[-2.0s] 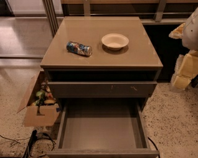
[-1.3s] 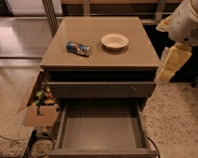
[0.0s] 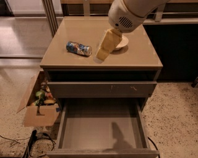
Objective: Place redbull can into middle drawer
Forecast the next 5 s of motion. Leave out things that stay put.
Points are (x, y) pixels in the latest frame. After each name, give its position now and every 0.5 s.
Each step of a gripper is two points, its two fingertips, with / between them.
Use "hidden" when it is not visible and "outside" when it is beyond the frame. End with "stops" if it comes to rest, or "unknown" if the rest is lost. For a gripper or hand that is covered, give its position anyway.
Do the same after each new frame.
robot gripper with yellow fingers: (97, 61)/(110, 14) (97, 60)/(110, 14) (91, 58)/(104, 16) (82, 55)/(95, 19) (79, 54)/(92, 22) (78, 53)/(91, 25) (76, 52)/(90, 28) (75, 56)/(87, 32) (74, 58)/(85, 35) (74, 59)/(84, 37) (75, 56)/(83, 40)

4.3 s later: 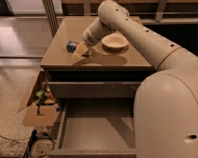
blue and silver Red Bull can: (79, 49) (79, 49) (79, 49) (78, 49) (78, 49) (83, 47) (89, 44) (99, 55) (108, 72) (112, 87) (109, 94)
robot gripper with yellow fingers: (74, 59)/(85, 35) (74, 57)/(83, 39) (75, 55)/(82, 42) (75, 53)/(81, 44) (75, 53)/(80, 44) (80, 51)/(86, 41) (86, 49)/(92, 38) (95, 60)/(102, 48) (103, 78)/(112, 64) (108, 94)/(117, 80) (105, 101)/(113, 88)

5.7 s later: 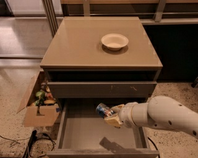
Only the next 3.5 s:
blue and silver Red Bull can: (109, 115) (108, 121) (107, 123) (104, 121) (103, 120) (104, 122) stops
robot gripper with yellow fingers: (105, 120)/(112, 109) (104, 124)/(111, 115) (104, 126)/(110, 117) (101, 124)/(107, 116) (100, 123)/(106, 115) (101, 125)/(106, 117) stops

